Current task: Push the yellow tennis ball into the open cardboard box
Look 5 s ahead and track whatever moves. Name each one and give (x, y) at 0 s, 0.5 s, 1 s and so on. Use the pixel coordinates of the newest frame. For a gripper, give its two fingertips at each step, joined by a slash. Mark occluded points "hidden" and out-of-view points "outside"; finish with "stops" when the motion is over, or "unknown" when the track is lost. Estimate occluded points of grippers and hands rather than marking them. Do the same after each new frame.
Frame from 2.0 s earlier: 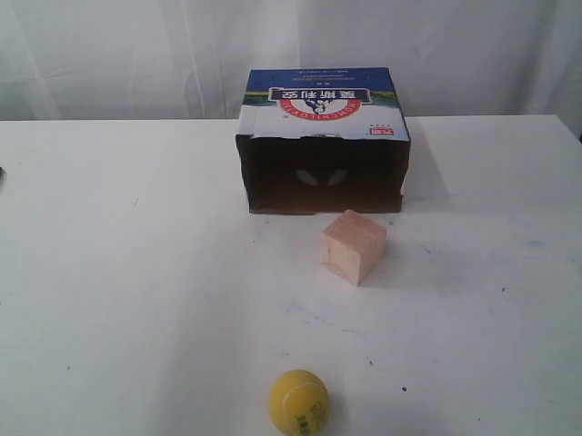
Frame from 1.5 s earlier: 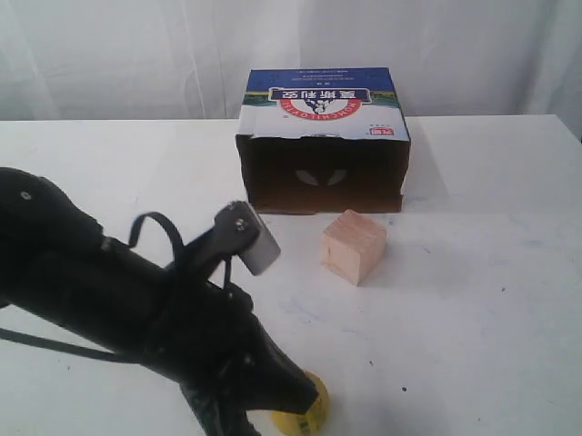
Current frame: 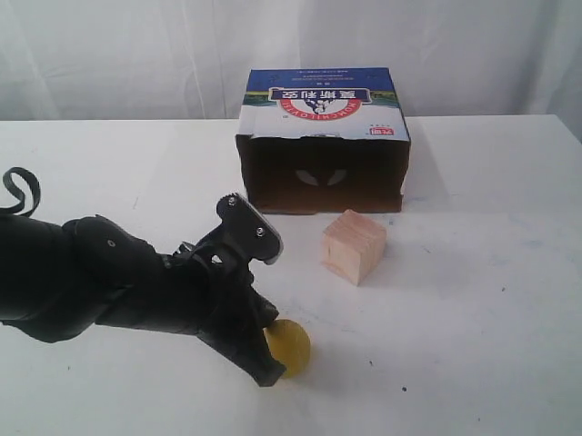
yellow tennis ball: (283, 349) (272, 336) (260, 323) (256, 304) (253, 275) (247, 242) (285, 222) (339, 210) (389, 211) (435, 220) (471, 237)
robot's left gripper: (272, 316)/(274, 319) (266, 262)/(268, 265) (240, 289)/(243, 292) (242, 273)/(244, 275) (214, 216)/(217, 218) (225, 217)/(228, 218) (248, 205)/(250, 206) (248, 220)/(250, 221) (247, 241)/(249, 242) (215, 232)/(217, 234) (159, 283)/(162, 284)

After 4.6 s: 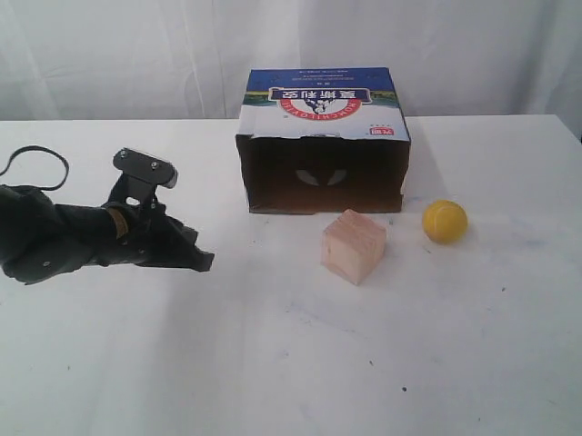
yellow tennis ball: (445, 222) (478, 240) (504, 258) (494, 267) (468, 262) (455, 267) (443, 297) (421, 332) (395, 353) (362, 356) (321, 363)
robot's left gripper: (199, 235)/(201, 236) (152, 300)/(155, 301) (148, 318)/(151, 319) (199, 295)/(202, 297) (200, 308)/(202, 310) (200, 308)/(202, 310) (198, 309)/(200, 311) (198, 310)/(200, 311) (198, 310)/(200, 311) (194, 311)/(196, 313) (194, 301)/(197, 302)
robot's right gripper: outside outside outside (549, 193)/(549, 193) (451, 220)/(451, 220) (441, 241)/(441, 241) (434, 224)/(434, 224) (435, 320)/(435, 320) (328, 288)/(328, 288) (363, 318)/(363, 318) (294, 273)/(294, 273)

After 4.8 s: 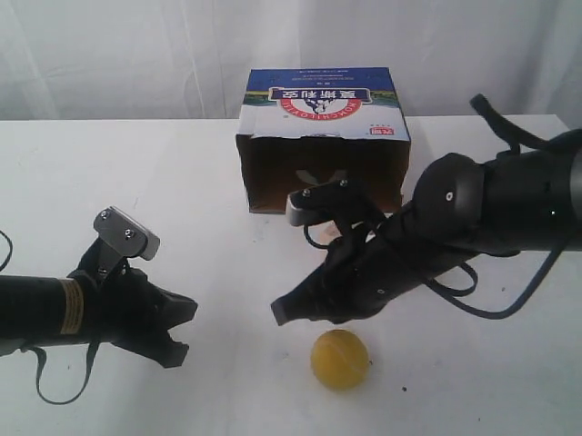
yellow tennis ball: (340, 360) (293, 367) (245, 374) (232, 360) (242, 332) (258, 300) (265, 283) (271, 271) (277, 262) (284, 272) (278, 263)
robot's left gripper: (194, 309)/(196, 311) (225, 290)/(228, 292) (258, 320)/(260, 323) (234, 333)/(236, 336) (250, 230)/(252, 233) (258, 271)/(260, 273) (289, 242)/(291, 244) (295, 223)/(297, 225) (296, 200)/(298, 202) (284, 247)/(286, 249) (274, 238)/(276, 240)
robot's right gripper: (311, 312)/(311, 312) (308, 289)/(308, 289) (340, 284)/(340, 284) (433, 210)/(433, 210) outside (574, 189)/(574, 189) outside outside outside outside outside

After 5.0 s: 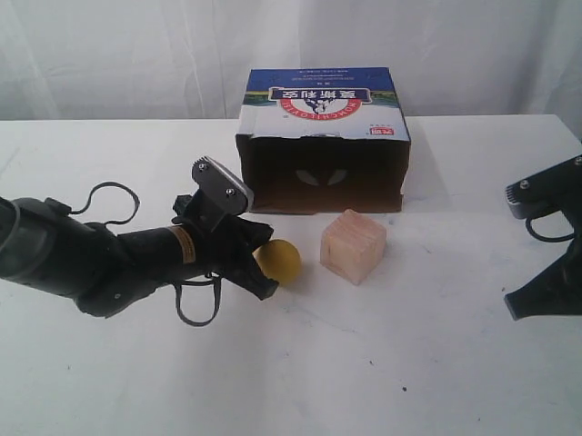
yellow tennis ball: (278, 263) (284, 248) (294, 240) (299, 234) (279, 210) (271, 215) (261, 213) (257, 212) hidden hidden hidden
robot's left gripper: (274, 238)/(276, 240) (265, 160)/(268, 162) (297, 202)/(299, 204) (308, 225)/(310, 227) (280, 151)/(282, 153) (269, 159)/(271, 162) (234, 242)/(235, 245) (252, 243)/(253, 245) (285, 198)/(287, 200) (154, 181)/(157, 183) outside
robot's right gripper: outside (576, 306)/(576, 306) (575, 306)/(575, 306) (574, 307)/(574, 307) (569, 320)/(569, 320) (559, 313)/(559, 313) (558, 313)/(558, 313) (558, 313)/(558, 313) (555, 321)/(555, 321) (580, 291)/(580, 291) outside

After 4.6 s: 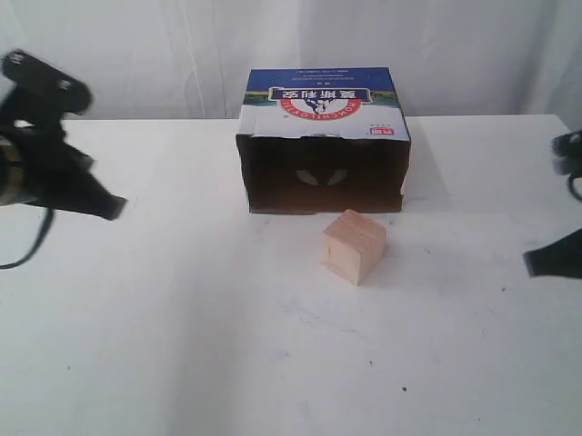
yellow tennis ball: hidden hidden (326, 132) (307, 130) (287, 129) (284, 128) (275, 128) (274, 129) (278, 130) stops
robot's left gripper: (90, 158)/(93, 160) outside outside outside outside outside outside outside outside outside outside

